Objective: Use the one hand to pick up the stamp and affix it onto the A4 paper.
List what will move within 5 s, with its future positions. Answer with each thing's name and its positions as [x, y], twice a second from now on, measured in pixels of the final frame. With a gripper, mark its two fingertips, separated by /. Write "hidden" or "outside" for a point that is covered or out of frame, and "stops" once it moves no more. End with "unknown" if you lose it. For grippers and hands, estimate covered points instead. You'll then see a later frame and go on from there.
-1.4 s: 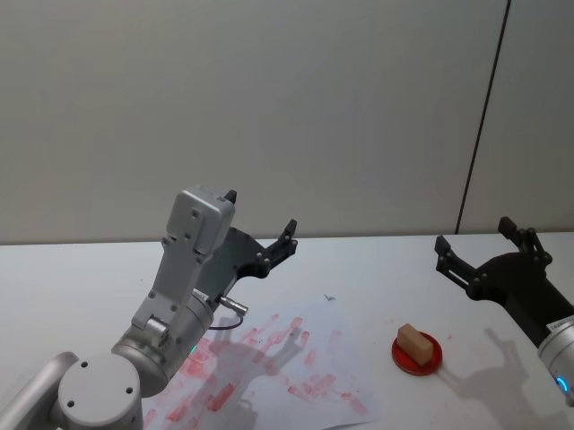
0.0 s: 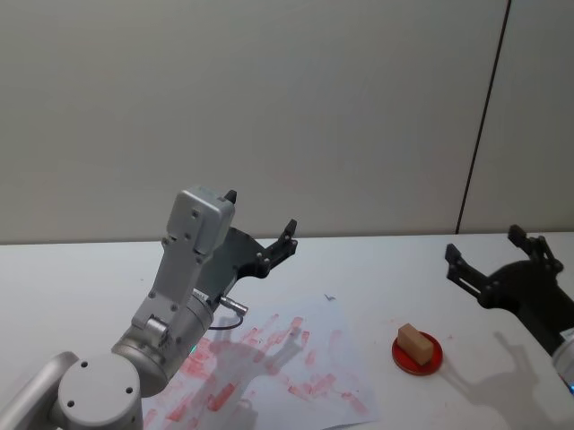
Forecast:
wooden stamp: [414, 345] [414, 345] [414, 345] [414, 345] [414, 345] [414, 345] [414, 345] [412, 345] [381, 313] [350, 281] [310, 329]
robot's right gripper: [454, 253]/[513, 235] [474, 282]/[532, 264] [446, 309]/[501, 288] [413, 335]/[464, 310] [391, 343]/[439, 317] [383, 344]/[427, 318] [391, 338]/[414, 325] [397, 336]/[408, 329] [387, 305]/[398, 298] [333, 273]/[344, 265] [286, 319]/[296, 311]

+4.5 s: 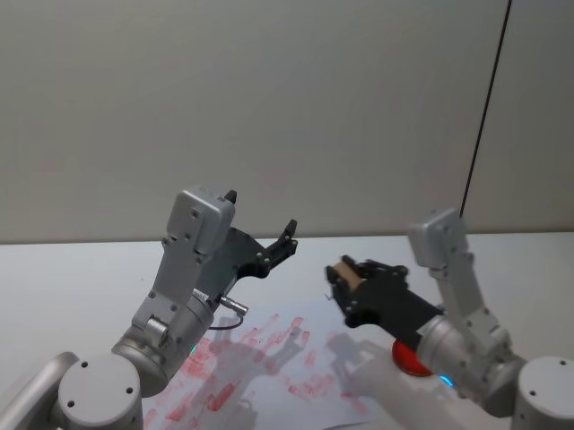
wooden stamp: [350, 281] [310, 329] [289, 361] [289, 366] [292, 343] [332, 282] [407, 292] [420, 314] [426, 328] [426, 337] [427, 345]
robot's right gripper: [333, 273]/[344, 265] [286, 319]/[296, 311] [273, 361]/[282, 352] [272, 364]/[281, 356] [277, 339]/[286, 331] [312, 276]/[323, 270] [388, 283]/[399, 278] [413, 304]/[424, 298] [409, 330]/[420, 324] [407, 341]/[423, 331] [397, 351]/[434, 327]

